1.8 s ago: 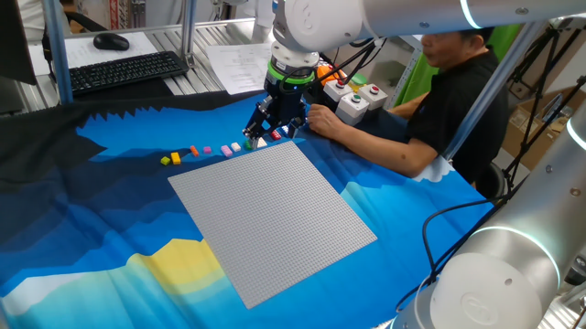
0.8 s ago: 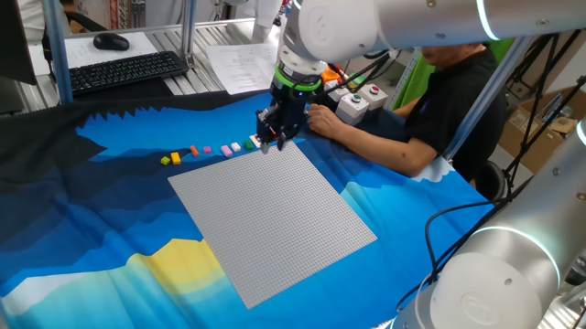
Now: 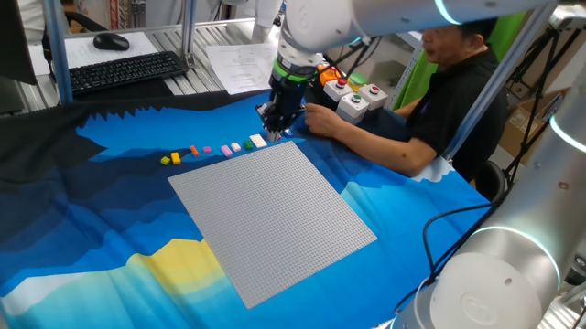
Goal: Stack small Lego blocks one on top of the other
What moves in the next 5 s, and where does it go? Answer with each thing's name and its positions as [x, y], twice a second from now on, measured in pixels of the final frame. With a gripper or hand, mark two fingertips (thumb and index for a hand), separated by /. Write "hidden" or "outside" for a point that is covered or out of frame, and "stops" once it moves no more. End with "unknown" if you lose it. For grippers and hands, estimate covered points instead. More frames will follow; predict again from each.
human hand: [311, 106]/[304, 108] [312, 107]/[307, 109] [315, 109]/[310, 112] [314, 123]/[305, 131] [320, 133]/[310, 142] [328, 111]/[322, 115] [315, 100]/[307, 104] stops
gripper: [270, 140]/[270, 140] [274, 132]/[274, 132] [282, 128]/[282, 128] [282, 132]/[282, 132] [280, 132]/[280, 132] [280, 132]/[280, 132] [281, 132]/[281, 132] [281, 132]/[281, 132] [281, 132]/[281, 132] [279, 129]/[284, 127] [277, 120]/[288, 116]

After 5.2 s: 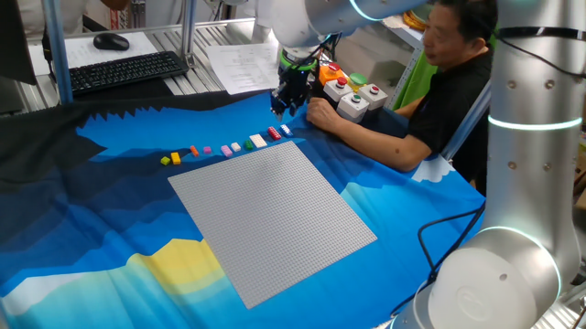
blue Lego brick: [287, 131] [287, 131] [287, 131] [287, 131] [287, 131] [287, 130] [289, 129] [289, 130] [287, 142] [279, 151] [277, 157]
human hand: [315, 101]/[308, 104] [315, 101]/[308, 104] [315, 101]/[308, 104] [315, 101]/[308, 104] [315, 101]/[308, 104] [318, 103]/[311, 108] [325, 109]/[318, 117] [324, 125]/[315, 134] [307, 159]/[293, 168] [312, 158]/[297, 167] [315, 148]/[301, 156]
gripper: [279, 119]/[289, 114] [280, 118]/[290, 113] [282, 124]/[292, 119] [283, 129]/[293, 124] [285, 130]/[291, 127] [286, 130]/[290, 128] [287, 127]/[290, 125] [288, 130]/[292, 130] [285, 139]/[289, 138] [276, 147]/[280, 147] [272, 156]/[276, 156]

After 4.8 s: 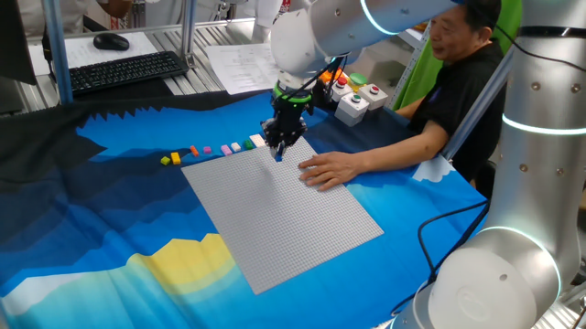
blue Lego brick: [277, 155] [277, 158] [278, 161] [280, 165] [282, 168] [282, 168] [282, 169] stops
gray Lego baseplate: [282, 207] [275, 209] [269, 212] [264, 214] stops
human hand: [313, 157]/[299, 166] [317, 133]/[305, 140] [322, 109]/[312, 114] [324, 94]/[316, 98] [323, 105]/[316, 109] [314, 119]/[305, 124] [308, 128]/[297, 134] [309, 126]/[298, 133] [312, 123]/[301, 131] [314, 120]/[304, 128] [315, 120]/[305, 128]
gripper: [274, 154]/[278, 153] [271, 158]/[276, 158] [271, 158]/[275, 158] [276, 163]/[280, 162] [280, 167]/[284, 166] [280, 166]/[284, 166] [279, 166]/[283, 165] [278, 170]/[282, 169] stops

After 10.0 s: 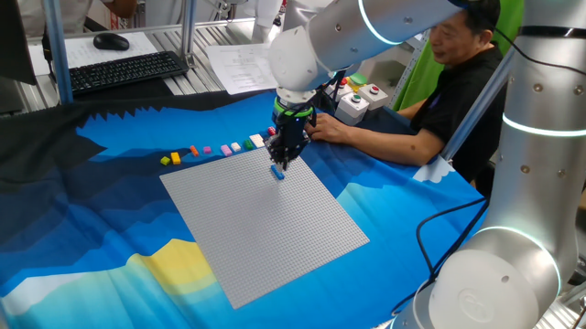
human hand: [314, 117]/[304, 125] [309, 123]/[299, 133] [305, 129]/[294, 140] stops

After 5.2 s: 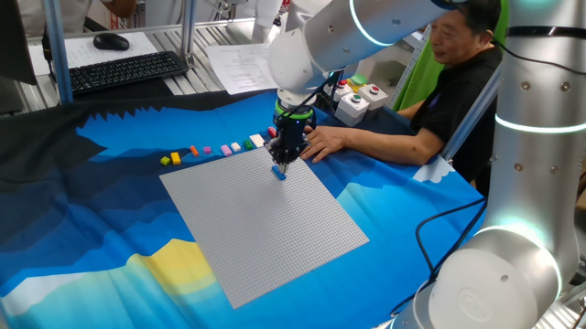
red Lego brick: [274, 133] hidden [274, 133] [274, 133] [272, 136] [264, 148] [256, 158] [251, 163] stops
human hand: [306, 129]/[295, 140] [304, 129]/[294, 145] [304, 127]/[296, 140] [305, 121]/[298, 129] [297, 121]/[289, 128] [278, 140]/[270, 142] [268, 155]/[260, 152] [295, 153]/[287, 150] [299, 152]/[291, 151] [304, 151]/[295, 153] [307, 151]/[298, 154]
gripper: [281, 170]/[281, 170] [280, 166]/[280, 166] [269, 150]/[279, 148] [268, 138]/[280, 135] [273, 134]/[284, 131] [274, 131]/[285, 127] [274, 133]/[285, 129] [273, 138]/[284, 135] [262, 141]/[274, 139] [252, 153]/[265, 150] [249, 159]/[261, 156]

